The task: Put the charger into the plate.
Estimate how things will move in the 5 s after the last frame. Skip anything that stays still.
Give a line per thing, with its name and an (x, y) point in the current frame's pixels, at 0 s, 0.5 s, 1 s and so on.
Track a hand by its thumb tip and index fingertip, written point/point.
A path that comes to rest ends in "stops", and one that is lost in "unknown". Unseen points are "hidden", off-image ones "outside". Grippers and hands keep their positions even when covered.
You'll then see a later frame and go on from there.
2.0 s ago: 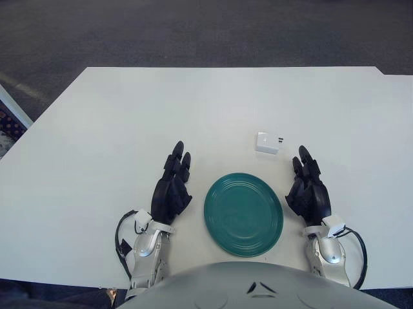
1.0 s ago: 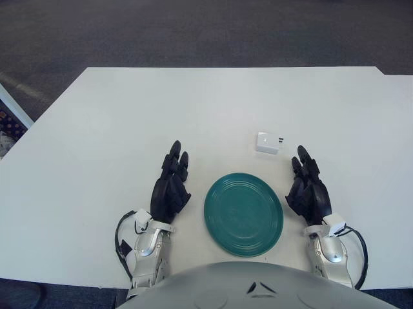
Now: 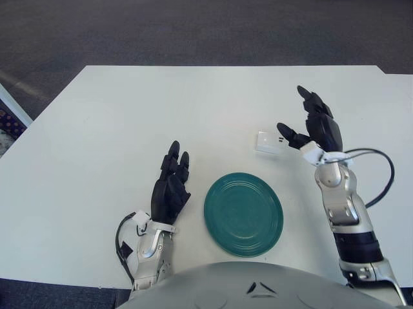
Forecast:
white charger: (268, 143) (268, 143) (268, 143) (268, 142) (269, 140) (274, 135) (276, 139) (277, 142) (277, 131) (270, 123) (246, 145)
right robot hand: (278, 125)/(298, 86) (253, 128)/(265, 88) (248, 140)/(254, 104) (252, 149)/(257, 116) (257, 149)/(262, 119) (264, 146)/(269, 120) (269, 151)/(272, 127) (271, 155)/(274, 130) (271, 145)/(274, 118) (265, 138)/(268, 109) (242, 164)/(240, 129)

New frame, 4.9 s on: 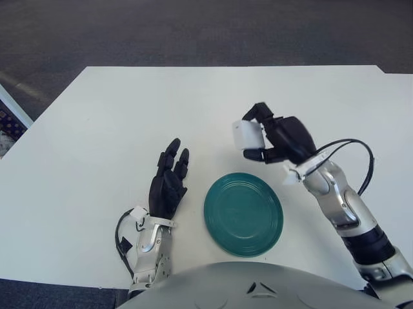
white charger: (248, 135) (237, 186) (248, 211) (248, 204) (247, 197) (245, 197) stops
green plate: (243, 214) (243, 214) (253, 211) (255, 210) stops
left robot hand: (187, 189)/(178, 138) (187, 191)/(174, 141) (187, 191)/(176, 141) (189, 189)/(178, 139) (191, 187)/(181, 137) (193, 183)/(183, 135) (193, 179)/(184, 132) (192, 176)/(184, 129) stops
right robot hand: (244, 154)/(243, 119) (236, 206)/(227, 168) (250, 231)/(237, 193) (249, 224)/(238, 187) (249, 216)/(238, 180) (246, 210)/(233, 169) (245, 201)/(229, 152) (248, 188)/(235, 132) (271, 154)/(266, 104) (295, 164)/(302, 121) (299, 176)/(307, 134)

